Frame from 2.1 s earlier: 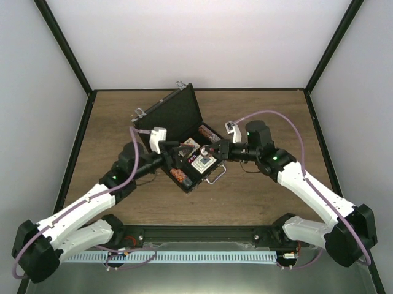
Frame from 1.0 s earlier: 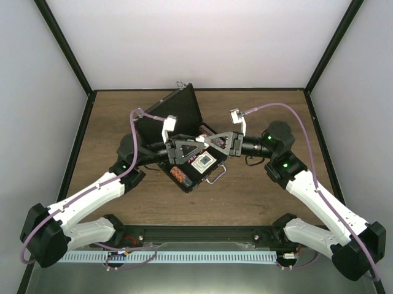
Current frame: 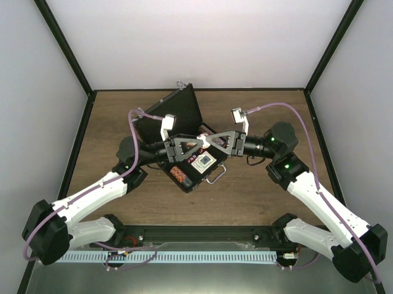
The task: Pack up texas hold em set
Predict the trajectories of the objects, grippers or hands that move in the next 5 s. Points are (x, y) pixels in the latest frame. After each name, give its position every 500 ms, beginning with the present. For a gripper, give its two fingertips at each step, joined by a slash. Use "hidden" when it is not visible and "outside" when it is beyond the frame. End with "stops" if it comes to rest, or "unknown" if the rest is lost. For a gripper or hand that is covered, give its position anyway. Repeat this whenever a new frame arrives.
robot's left gripper: (205, 140)/(204, 143) (206, 141)/(204, 142) (207, 142)/(206, 142) (186, 139)/(189, 139) (159, 159)/(164, 160) (161, 163)/(166, 165) (164, 163)/(169, 165) (167, 163)/(171, 166) (166, 166)/(171, 169) (167, 166)/(175, 170) (167, 166)/(179, 172)
robot's right gripper: (207, 138)/(207, 138) (207, 138)/(207, 138) (208, 139)/(208, 138) (211, 136)/(220, 134) (217, 139)/(232, 137) (215, 149)/(230, 147) (214, 152)/(228, 150) (214, 153)/(227, 151) (213, 153)/(226, 151) stops

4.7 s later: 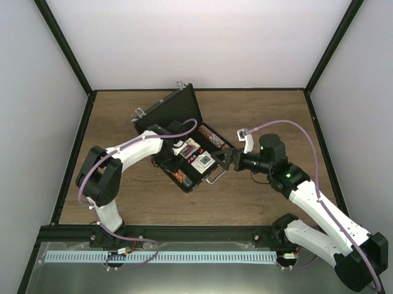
black poker case: (183, 141) (183, 141) (183, 141) (183, 141) (183, 141) (183, 141) (185, 142) (193, 152) (195, 156) stops
robot's left gripper: (167, 166)/(177, 171) (166, 166)/(180, 173) (164, 163)/(180, 171) (142, 104)/(164, 104) (124, 118)/(137, 108) (128, 118)/(141, 110) (147, 121)/(159, 118) (189, 158)/(198, 163) (187, 144)/(202, 149) (181, 130)/(196, 133) (182, 136)/(194, 139)
robot's right gripper: (212, 154)/(225, 153) (212, 154)/(225, 153) (214, 154)/(228, 153) (223, 137)/(242, 134) (221, 143)/(239, 141) (231, 141)/(244, 143) (230, 143)/(242, 144) (236, 137)/(252, 138) (236, 144)/(252, 148) (231, 153)/(241, 160) (233, 152)/(242, 159)

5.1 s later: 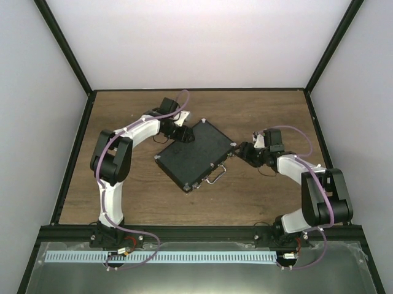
robot's left gripper: (182, 136)/(194, 139) (183, 136)/(193, 138) (183, 136)/(193, 139) (184, 132)/(196, 135) (185, 131)/(198, 134) (185, 131)/(198, 135) (186, 132)/(198, 135) (186, 132)/(198, 135) (184, 131)/(198, 135) (151, 139)/(169, 138) (151, 149)/(166, 145)
robot's right gripper: (233, 150)/(241, 156) (235, 155)/(240, 158) (232, 157)/(237, 160) (235, 157)/(239, 159) (233, 160)/(236, 162) (233, 159)/(235, 161) (232, 159)/(233, 159) (232, 159)/(232, 159) (233, 157)/(233, 158) (233, 158)/(241, 162) (209, 180)/(218, 184)

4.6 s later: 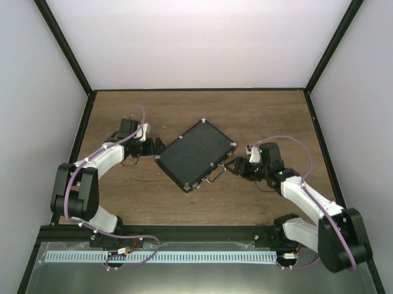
robot's left gripper: (147, 149)/(165, 146) (152, 149)/(166, 146) (155, 152)/(168, 149) (156, 153)/(169, 151) (157, 154)/(169, 152) (154, 153)/(167, 151) (156, 142)/(170, 141) (159, 149)/(172, 148) stops
robot's right gripper: (225, 165)/(234, 169) (204, 181)/(214, 185) (197, 185)/(206, 188) (197, 191)/(205, 193) (196, 193)/(203, 195) (196, 192)/(203, 193) (200, 188)/(207, 190) (197, 188)/(203, 190) (197, 188)/(200, 189) (196, 186)/(197, 187) (196, 185)/(196, 185)

